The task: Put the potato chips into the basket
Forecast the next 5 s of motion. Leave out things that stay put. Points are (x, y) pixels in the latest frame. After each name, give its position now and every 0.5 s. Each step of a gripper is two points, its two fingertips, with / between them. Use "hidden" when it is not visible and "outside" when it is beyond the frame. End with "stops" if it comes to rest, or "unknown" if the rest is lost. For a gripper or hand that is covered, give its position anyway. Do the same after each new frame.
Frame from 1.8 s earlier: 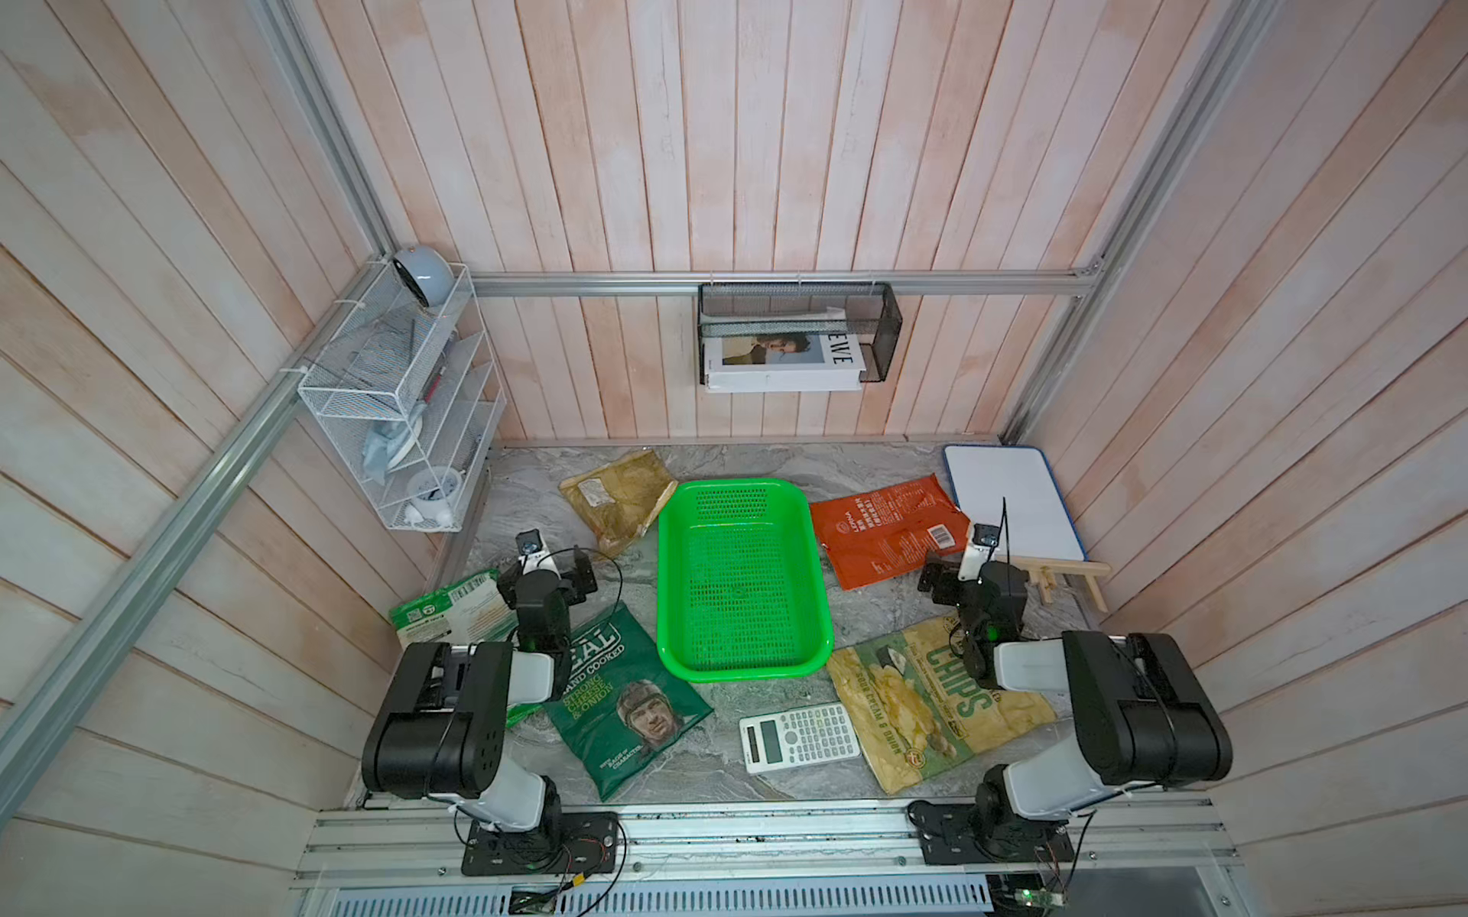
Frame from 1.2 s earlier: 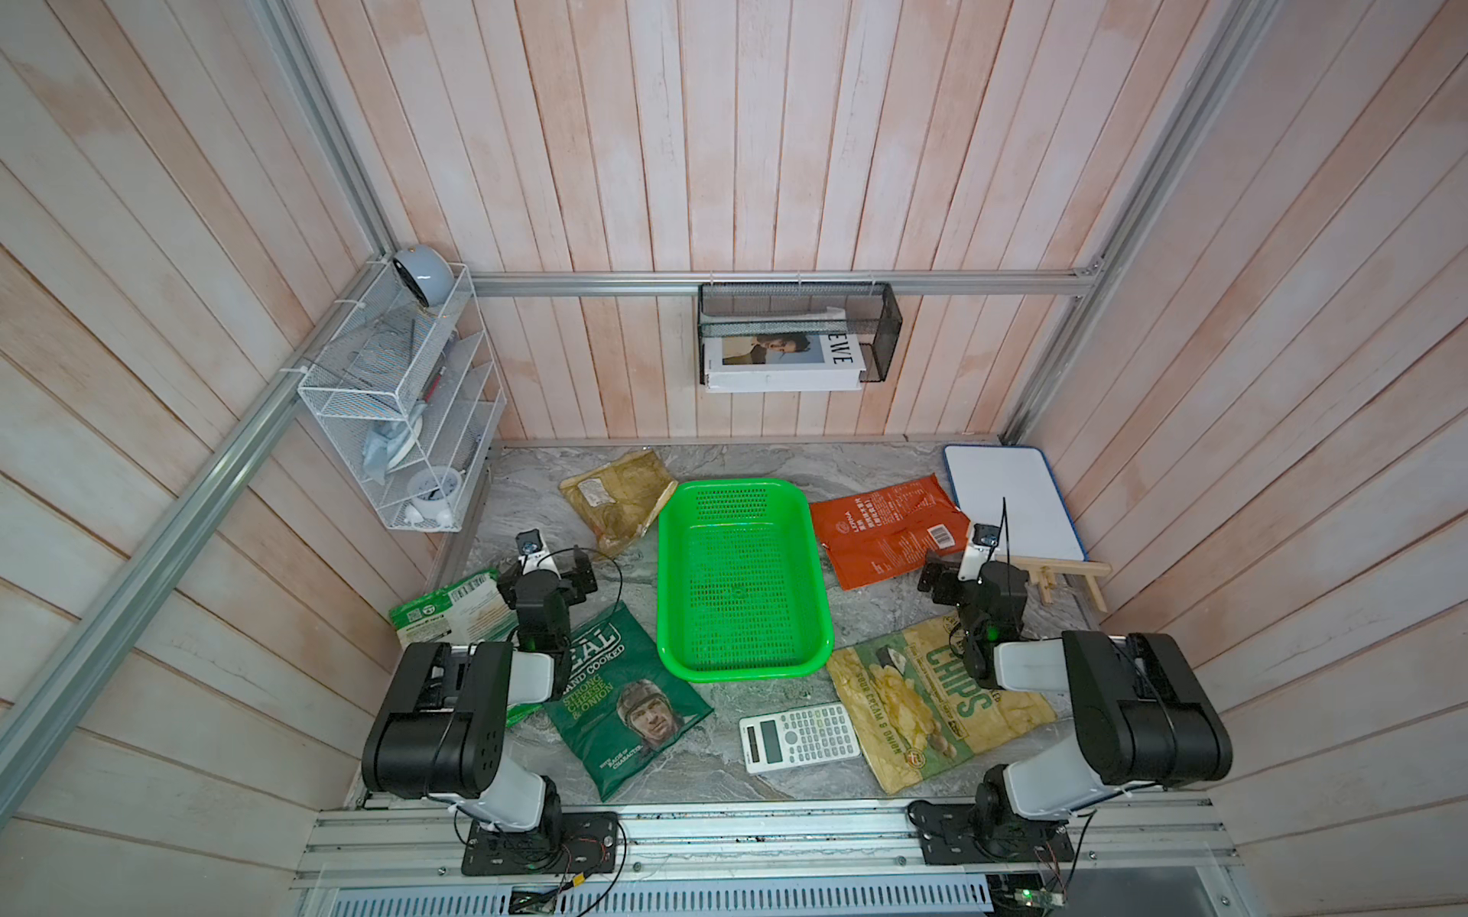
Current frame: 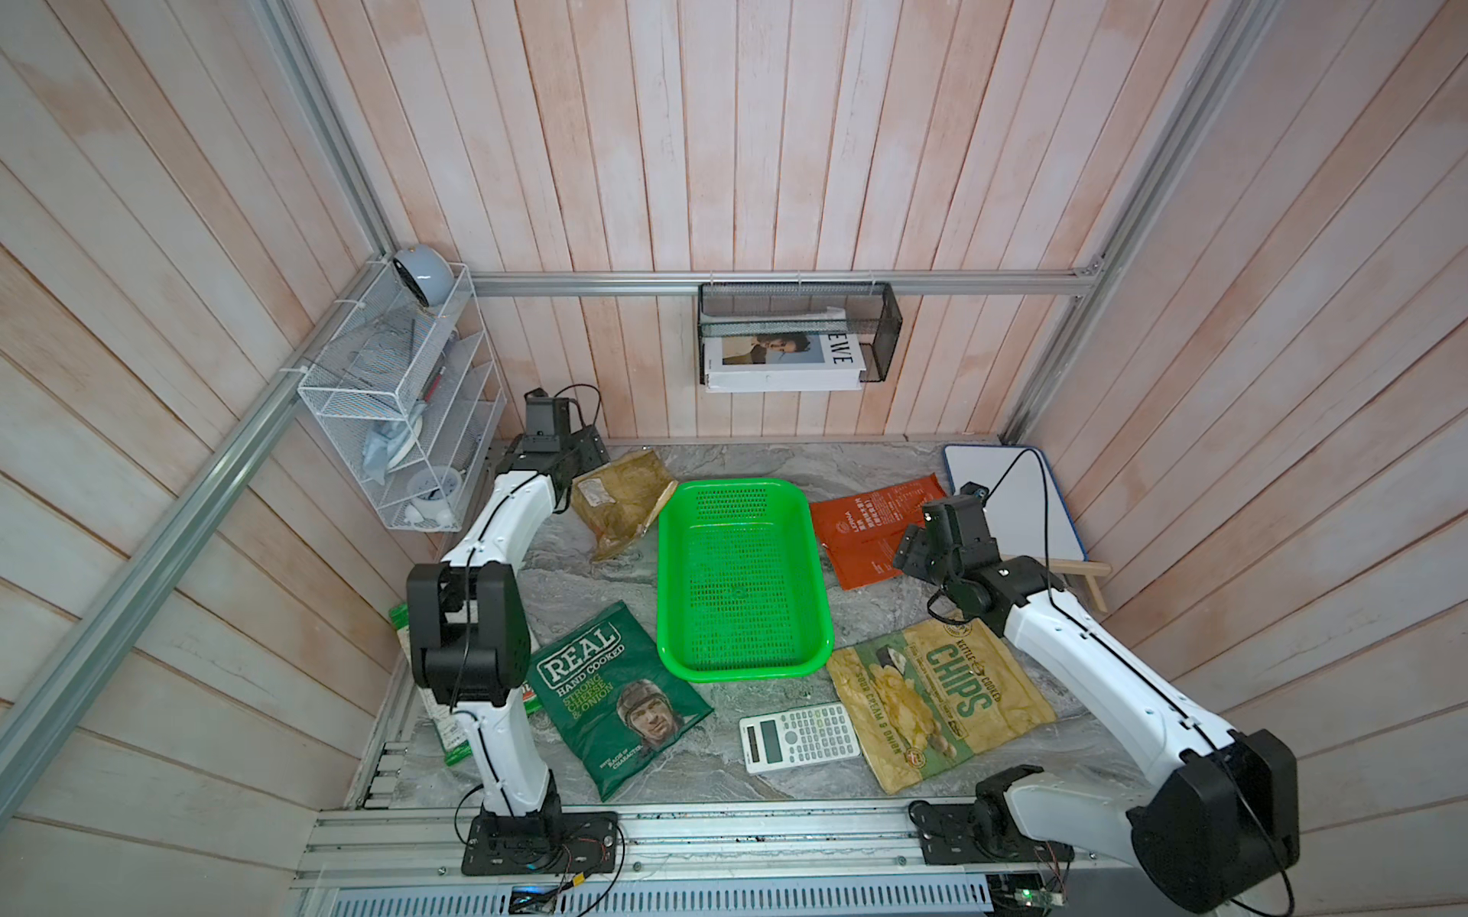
plain gold chip bag: (619, 500) (618, 501) (621, 491) (678, 469) (748, 489) (764, 529) (753, 566) (743, 587) stops
robot's left gripper: (559, 460)/(598, 443) (585, 525)/(599, 520) (587, 490)/(588, 489) (612, 428)/(613, 427) (710, 484)/(711, 484) (736, 525)/(737, 525) (704, 536)/(735, 542) (700, 523)/(732, 532) (709, 579)/(739, 585) (706, 555)/(741, 562) (712, 503)/(747, 518)
robot's right gripper: (907, 542)/(956, 560) (903, 541)/(952, 559) (902, 534)/(950, 554) (898, 525)/(945, 544) (911, 552)/(958, 572) (922, 549)/(970, 571) (921, 555)/(969, 577) (919, 573)/(967, 595) (935, 600)/(982, 629) (944, 619)/(989, 654) (958, 654)/(992, 693)

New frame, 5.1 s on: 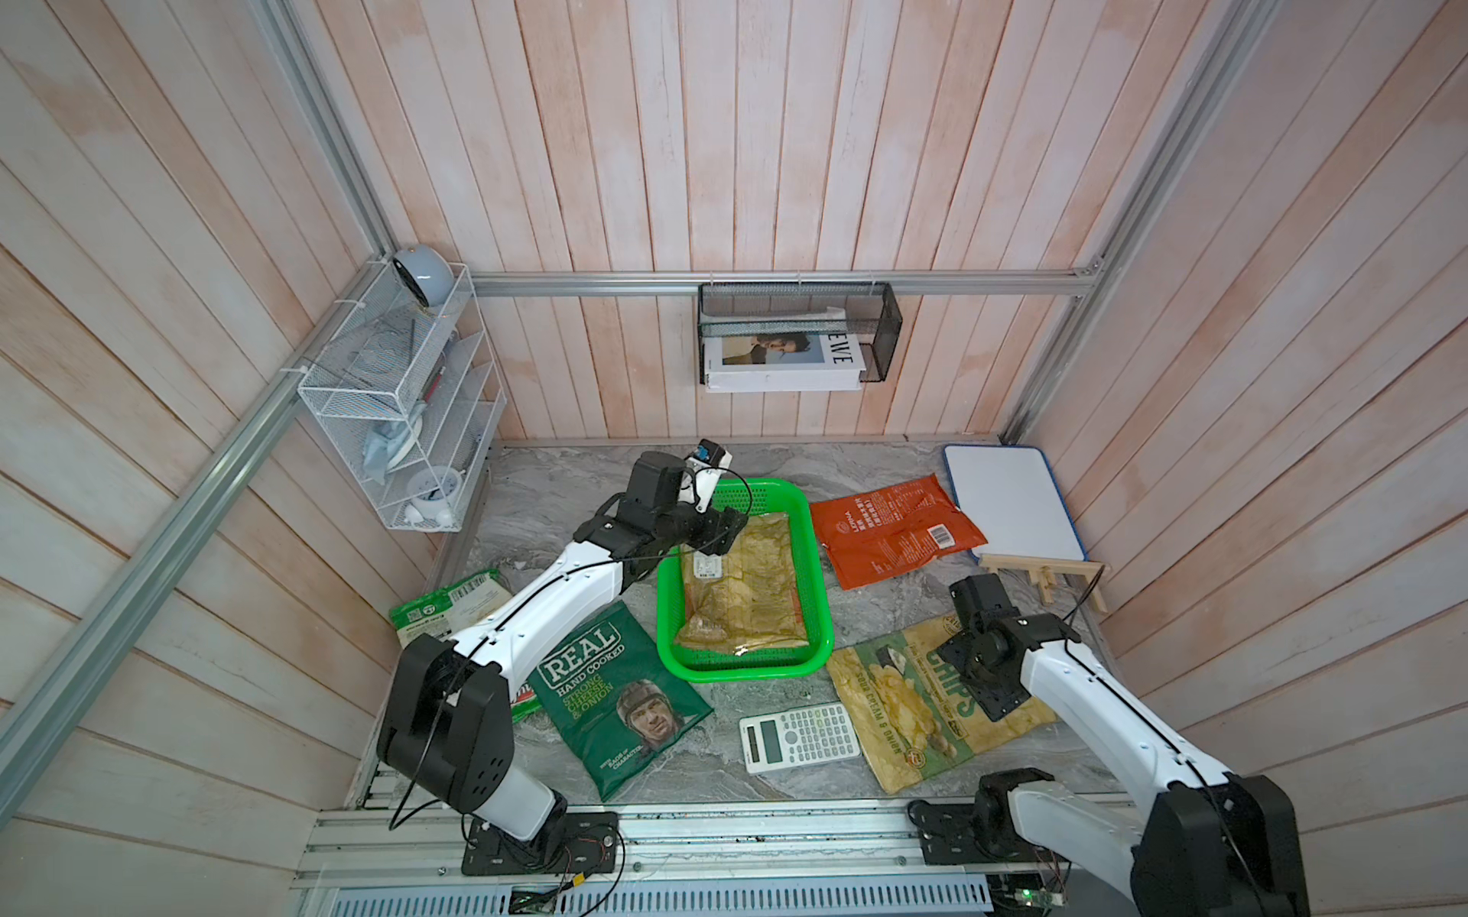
yellow chip bag with green lettering: (936, 699) (936, 699) (936, 698) (936, 695) (939, 686) (954, 618) (901, 537) (795, 510) (745, 554) (742, 581) (745, 591)
robot's left gripper: (712, 503)/(746, 520) (707, 496)/(741, 514) (700, 489)/(737, 509) (704, 490)/(741, 512) (707, 492)/(744, 515) (699, 489)/(737, 512) (675, 482)/(716, 504) (621, 466)/(667, 479) (586, 459)/(635, 465) stops
robot's right gripper: (958, 661)/(992, 701) (949, 662)/(975, 691) (956, 662)/(957, 663) (958, 673)/(986, 710) (967, 681)/(969, 683) (1001, 598)/(1003, 601) (936, 495)/(939, 496) (811, 465)/(813, 465) (743, 512)/(745, 512) (736, 540)/(758, 541) (745, 546)/(773, 542)

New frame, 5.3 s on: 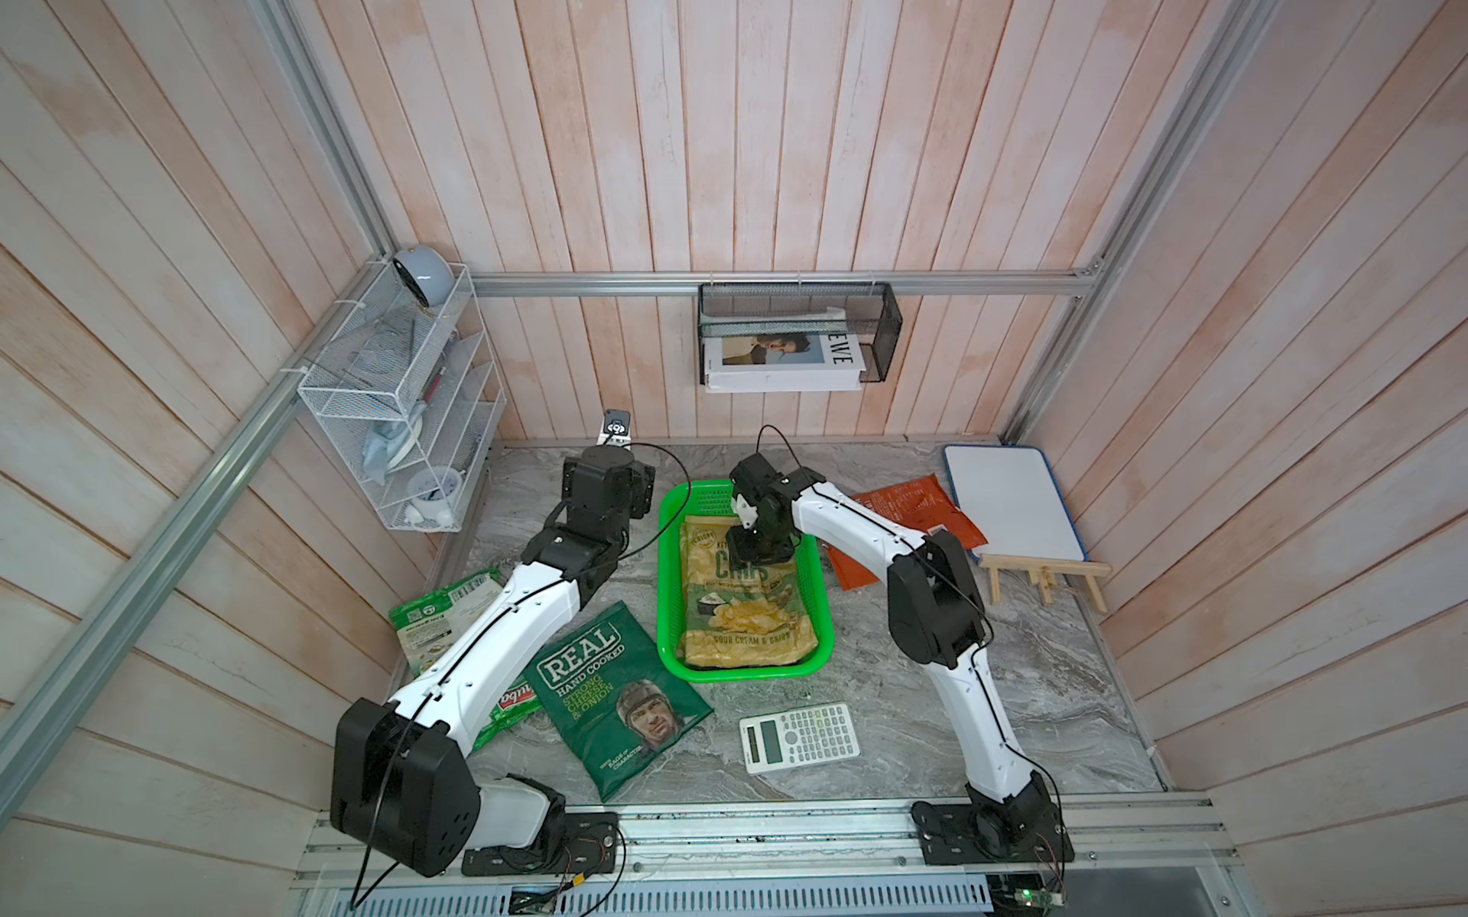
dark green REAL chip bag: (615, 697) (615, 697) (615, 697) (615, 697) (615, 697) (615, 697) (615, 696) (612, 681) (599, 653) (596, 560) (640, 517)
robot's left gripper: (586, 459)/(636, 465) (596, 466)/(643, 473) (599, 517)/(645, 514) (618, 670)/(659, 647) (623, 666)/(664, 645) (607, 662)/(648, 638) (605, 722)/(644, 696) (617, 714)/(627, 706) (611, 647)/(612, 647) (593, 557)/(594, 556) (652, 492)/(653, 492)
robot's right gripper: (730, 567)/(757, 562) (733, 541)/(762, 537) (807, 527)/(838, 529) (820, 529)/(851, 532) (832, 537)/(863, 542) (828, 541)/(858, 545) (836, 549)/(866, 554) (837, 548)/(868, 553) (836, 533)/(867, 539) (859, 514)/(891, 522) (899, 495)/(931, 507)

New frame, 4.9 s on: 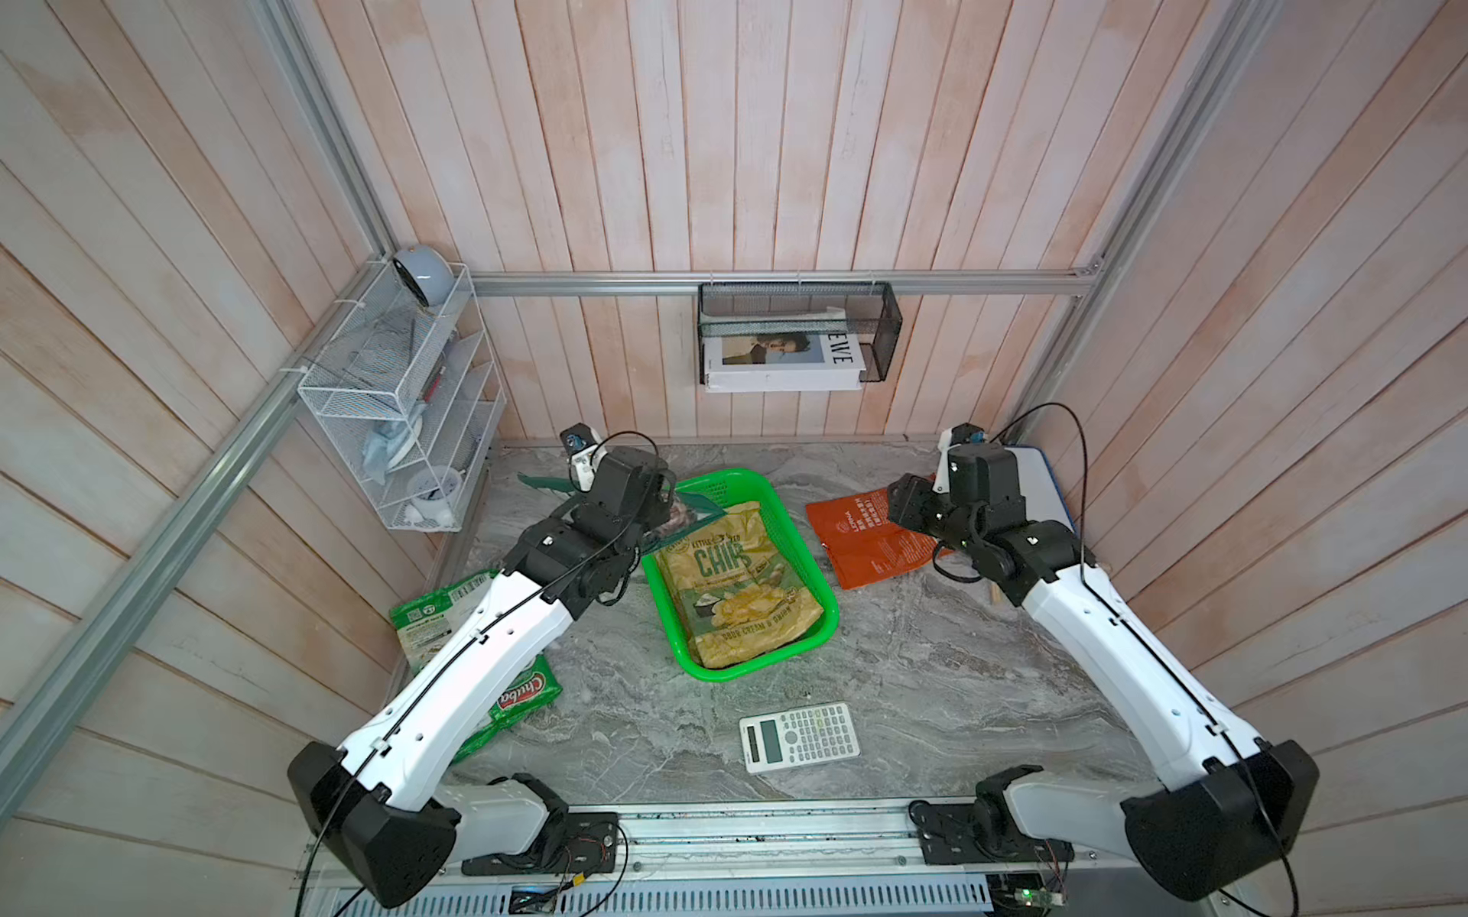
dark green REAL chip bag: (622, 511) (693, 532) (735, 548) (738, 578) stops
robot's left gripper: (628, 491)/(629, 490) (700, 504)/(701, 504) (711, 575)/(733, 565) (705, 596)/(730, 582) (740, 580)/(765, 570) (733, 595)/(767, 584) (686, 474)/(735, 480) (656, 489)/(705, 493) (661, 508)/(709, 511) (653, 506)/(701, 507) (647, 508)/(696, 506)
robot's right gripper: (889, 489)/(922, 499) (895, 501)/(926, 514) (887, 523)/(916, 536) (845, 537)/(874, 548) (833, 527)/(864, 536) (835, 520)/(866, 529) (889, 497)/(919, 516) (889, 481)/(915, 499) (891, 517)/(912, 533) (907, 529)/(908, 530) (896, 524)/(897, 525)

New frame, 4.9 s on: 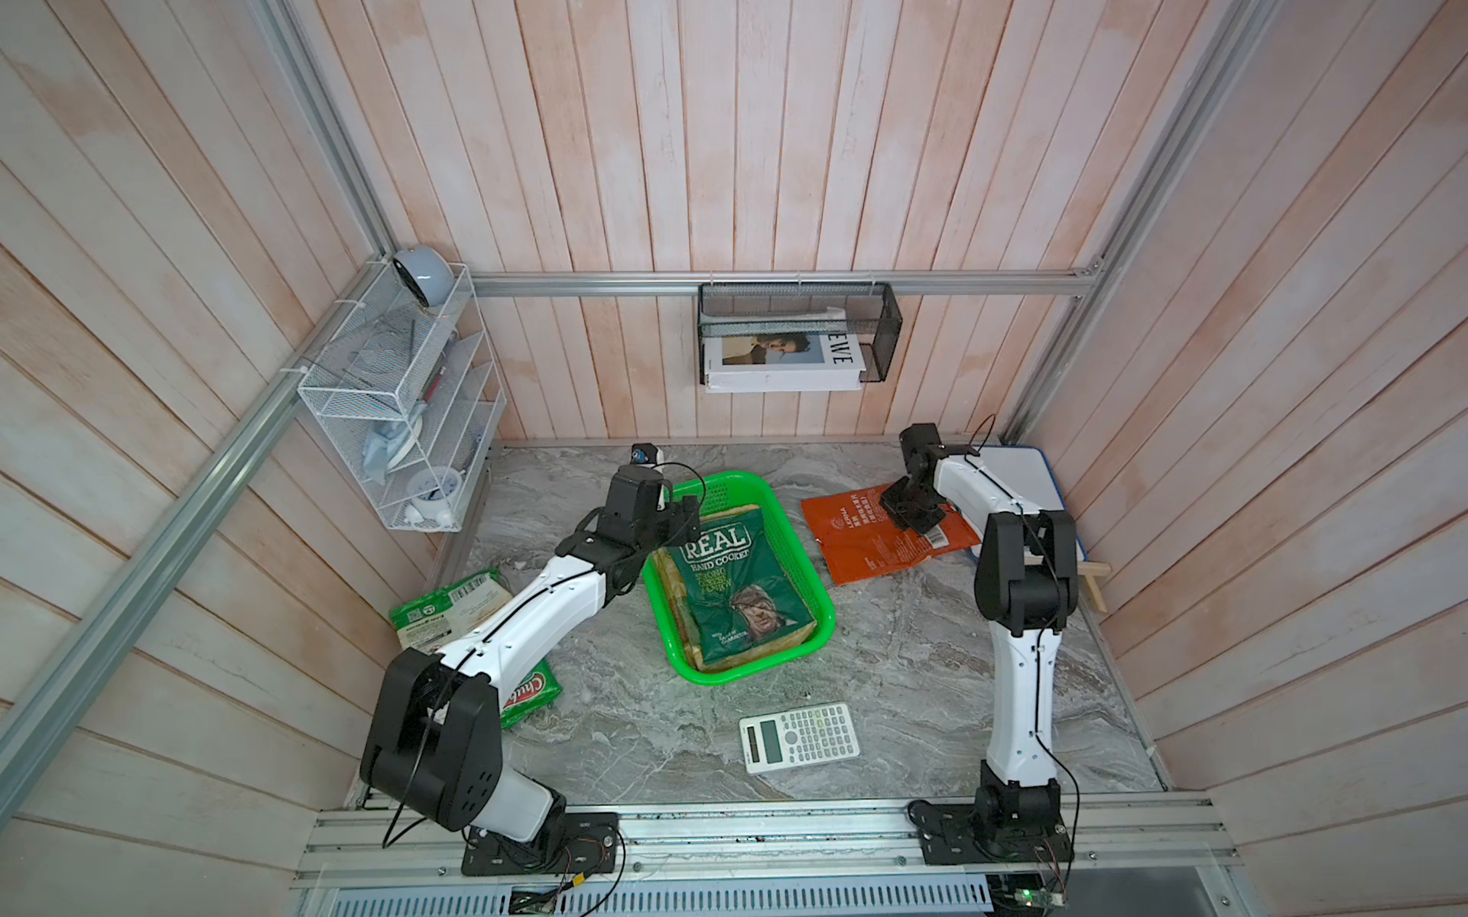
red chip bag: (885, 530) (885, 530) (887, 533) (892, 542) (895, 545) (896, 545) (901, 552) (901, 562) (913, 554) (881, 511) (764, 537)
robot's left gripper: (648, 508)/(697, 506) (643, 509)/(691, 505) (632, 513)/(681, 508) (630, 516)/(678, 509) (609, 523)/(656, 513) (582, 528)/(628, 515) (581, 528)/(628, 515) (582, 527)/(629, 515) (588, 525)/(633, 513) (588, 522)/(632, 508) (545, 535)/(595, 516)
robot's right gripper: (897, 525)/(898, 526) (904, 478)/(921, 496) (906, 501)/(922, 519) (915, 513)/(933, 533) (917, 519)/(929, 536) (923, 527)/(923, 528) (922, 525)/(923, 526) (920, 533)/(921, 534) (925, 522)/(927, 522) (894, 467)/(896, 467) (750, 496)/(751, 495)

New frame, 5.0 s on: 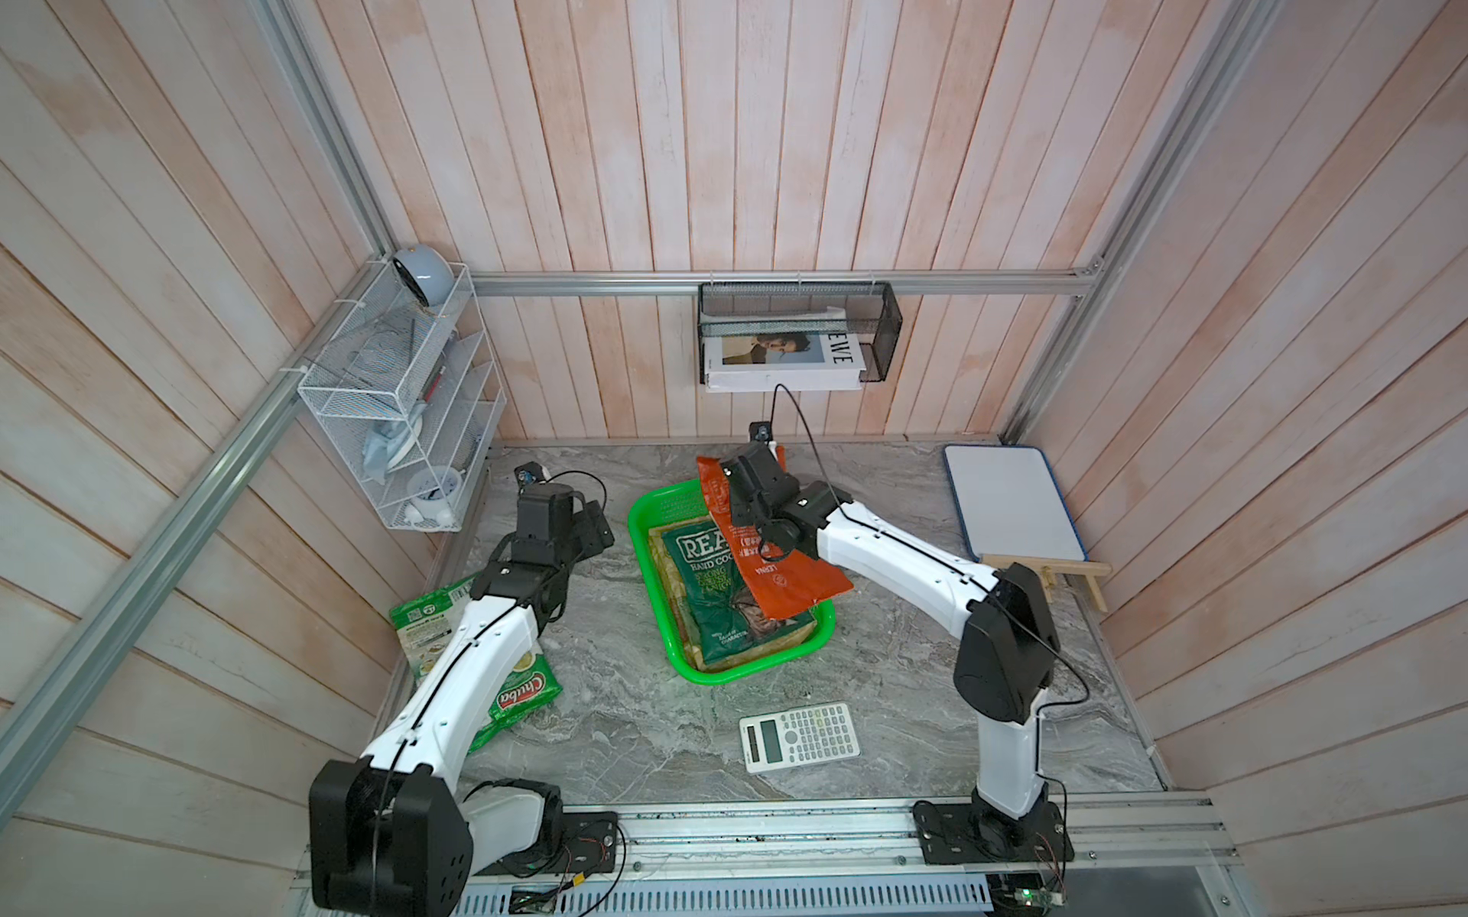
red chip bag: (766, 534) (732, 573) (714, 552) (720, 569) stops
green and white Chuba chip bag: (470, 658) (470, 658) (470, 658) (470, 658) (470, 658) (470, 658) (470, 658) (492, 643) (506, 635) stops
robot's left gripper: (548, 534)/(597, 515) (523, 561)/(574, 539) (517, 568)/(568, 545) (483, 607)/(527, 572) (452, 652)/(495, 606) (450, 682)/(489, 632) (441, 689)/(479, 639) (469, 678)/(484, 656) (484, 661)/(485, 658) (483, 656)/(522, 628) (501, 659)/(505, 657)
robot's right gripper: (755, 488)/(756, 488) (716, 523)/(717, 523) (697, 503)/(698, 503) (699, 500)/(704, 499) (704, 486)/(715, 485) (710, 500)/(727, 498) (736, 500)/(753, 498) (720, 526)/(736, 526) (722, 525)/(737, 525) (744, 537)/(759, 536) (750, 533)/(767, 533)

